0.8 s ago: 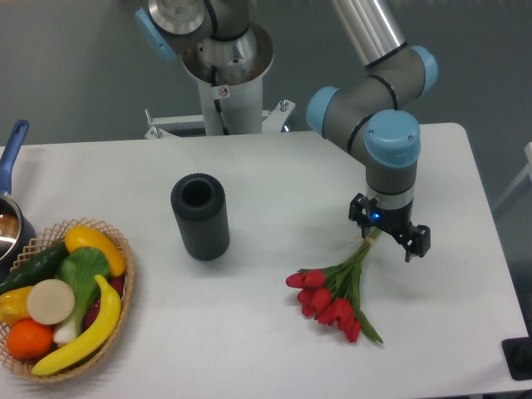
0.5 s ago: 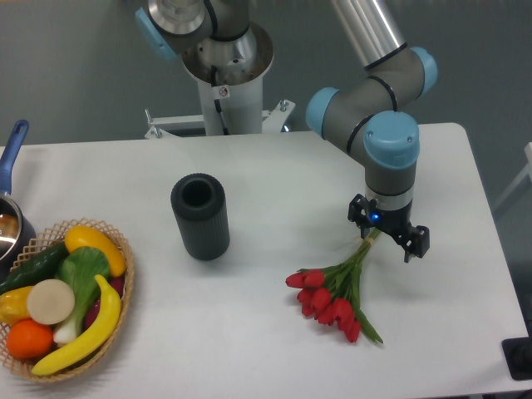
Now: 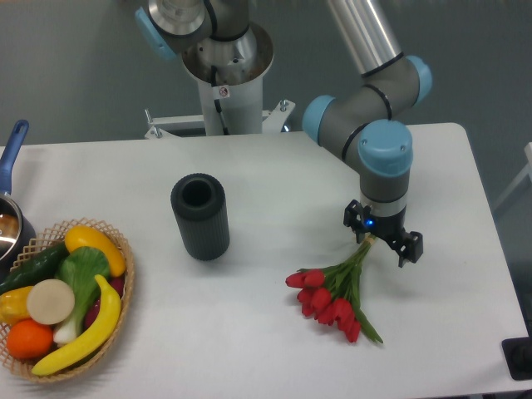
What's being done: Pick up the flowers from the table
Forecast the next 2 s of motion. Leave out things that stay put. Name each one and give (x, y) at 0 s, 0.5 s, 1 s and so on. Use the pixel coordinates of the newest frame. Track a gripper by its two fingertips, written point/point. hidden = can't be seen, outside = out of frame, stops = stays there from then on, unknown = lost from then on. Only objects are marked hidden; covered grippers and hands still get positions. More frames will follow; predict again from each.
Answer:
gripper: (402, 261)/(363, 240) (381, 264)/(346, 241) (374, 264)/(339, 242) (357, 265)/(357, 265) (369, 260)/(369, 260)

